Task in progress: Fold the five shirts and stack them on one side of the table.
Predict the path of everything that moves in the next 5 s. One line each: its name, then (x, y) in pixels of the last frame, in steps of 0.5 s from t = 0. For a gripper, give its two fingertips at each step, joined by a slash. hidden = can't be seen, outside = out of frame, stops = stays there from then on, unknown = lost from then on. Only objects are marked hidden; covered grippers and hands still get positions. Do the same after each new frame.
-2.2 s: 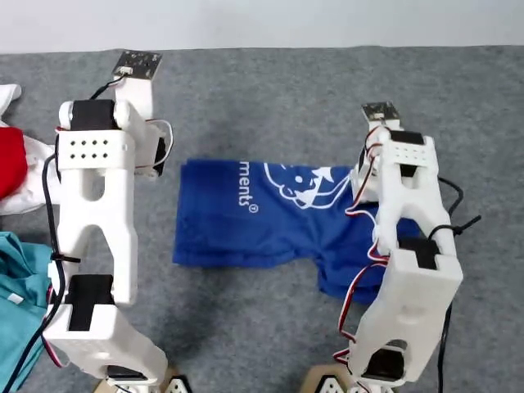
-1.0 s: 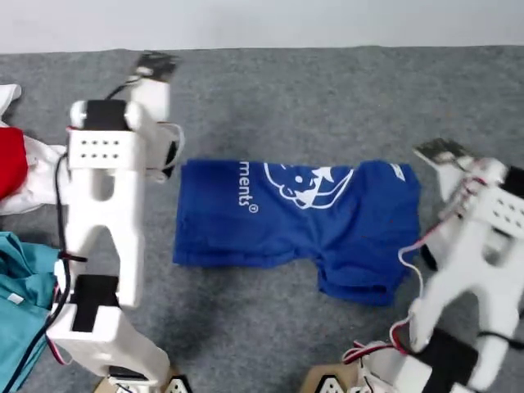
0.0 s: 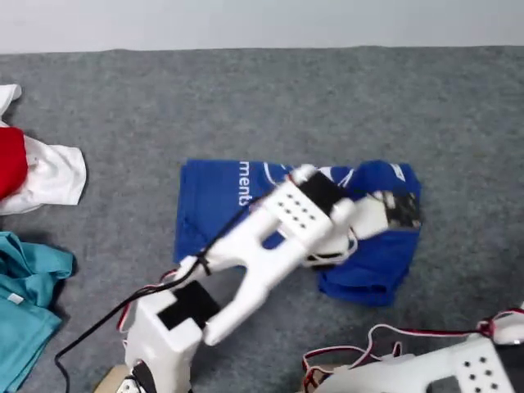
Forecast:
left gripper: (320, 255)/(322, 263) (352, 278)/(352, 286) (360, 285)/(360, 293) (368, 264)/(369, 271) (345, 228)/(347, 234) (337, 221)/(339, 227) (327, 209)/(331, 214) (323, 199)/(327, 204) (330, 202)/(335, 210) (335, 219)/(339, 228) (330, 229)/(334, 239)

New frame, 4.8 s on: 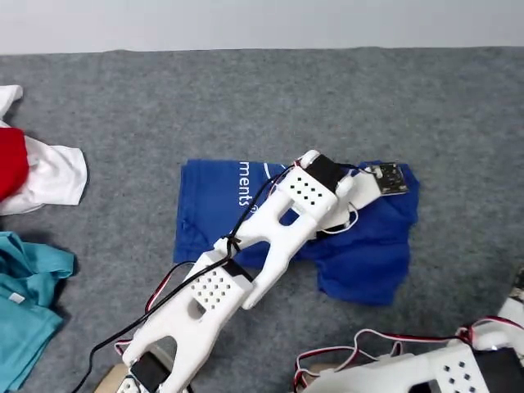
left gripper: (323, 228)/(327, 238) (341, 230)/(344, 239) (346, 254)/(348, 263) (325, 239)/(329, 248) (313, 219)/(318, 227) (315, 220)/(319, 228) (300, 212)/(305, 220) (316, 232)/(320, 242) (339, 274)/(340, 286) (352, 292)/(351, 309) (366, 283)/(365, 291)

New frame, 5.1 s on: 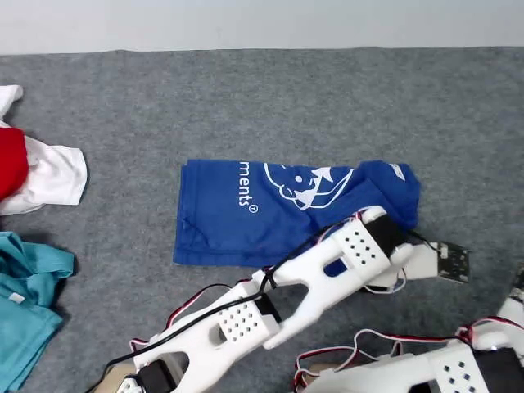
blue printed shirt: (299, 219) (296, 216) (293, 212) stops
left gripper: (368, 281)/(368, 287) (355, 257)/(356, 262) (343, 232)/(345, 237) (327, 217)/(330, 222) (323, 204)/(328, 210) (332, 206)/(336, 216) (331, 223)/(335, 234) (321, 226)/(326, 236) (319, 220)/(325, 229) (321, 214)/(327, 223) (323, 209)/(329, 217)
right gripper: outside outside outside outside outside outside outside (468, 373)/(476, 376) (462, 364)/(469, 366) (451, 349)/(459, 351) (440, 335)/(448, 335)

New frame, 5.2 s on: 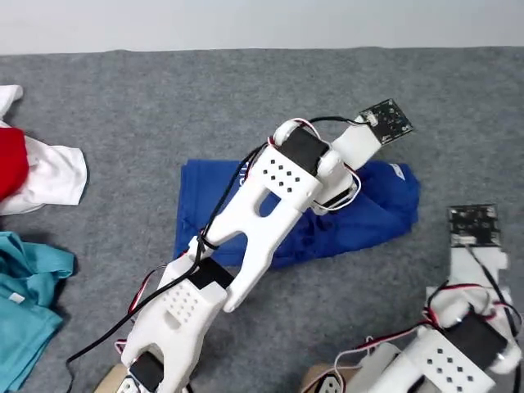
left gripper: (323, 206)/(330, 214) (247, 173)/(255, 178) (180, 147)/(190, 149) (156, 155)/(165, 156) (131, 165)/(141, 164) (106, 181)/(116, 180) (84, 201)/(95, 201) (76, 211)/(87, 211) (127, 216)/(137, 219) (168, 231)/(178, 235) (181, 250)/(191, 255)
right gripper: (436, 329)/(444, 329) (411, 278)/(419, 277) (393, 237)/(401, 235) (403, 234)/(411, 233) (405, 231)/(412, 230) (368, 230)/(376, 228) (335, 236)/(342, 233) (321, 238)/(329, 235) (343, 231)/(350, 228) (365, 232)/(373, 229) (377, 239)/(385, 236)

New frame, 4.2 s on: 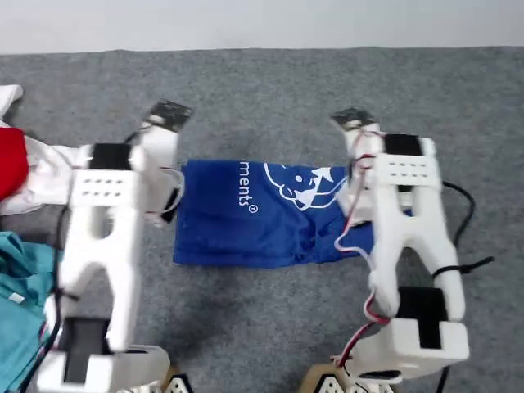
left gripper: (161, 219)/(170, 223) (173, 238)/(183, 243) (186, 257)/(196, 263) (183, 258)/(193, 264) (189, 240)/(200, 246) (148, 217)/(163, 221) (70, 242)/(86, 240) (49, 253)/(66, 249) (56, 265)/(72, 261) (61, 273)/(77, 270) (61, 273)/(77, 270)
right gripper: (358, 228)/(365, 225) (370, 235)/(378, 232) (382, 242)/(391, 239) (389, 241)/(397, 238) (389, 241)/(398, 239) (379, 230)/(388, 227) (299, 217)/(309, 213) (227, 213)/(243, 208) (186, 226)/(205, 219) (166, 238)/(185, 230) (172, 239)/(185, 232)

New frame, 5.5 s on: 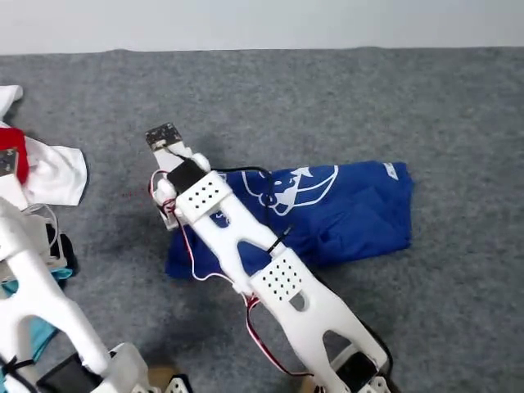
blue printed shirt: (289, 219) (292, 213) (303, 206) (324, 208) (344, 211) (356, 212) (359, 212) stops
left gripper: (61, 273)/(77, 270) (61, 273)/(77, 270) (66, 264)/(82, 261) (79, 252)/(94, 249) (85, 249)/(101, 246) (85, 249)/(101, 246) (85, 249)/(101, 246) (85, 249)/(101, 246) (85, 249)/(101, 246) (85, 249)/(101, 246) (90, 247)/(106, 244)
right gripper: (183, 229)/(189, 226) (195, 205)/(201, 203) (238, 177)/(243, 176) (293, 179)/(299, 178) (348, 194)/(354, 192) (386, 204)/(391, 202) (394, 207)/(403, 205) (409, 202)/(422, 199) (366, 215)/(380, 211) (358, 240)/(372, 237) (393, 244)/(406, 242)

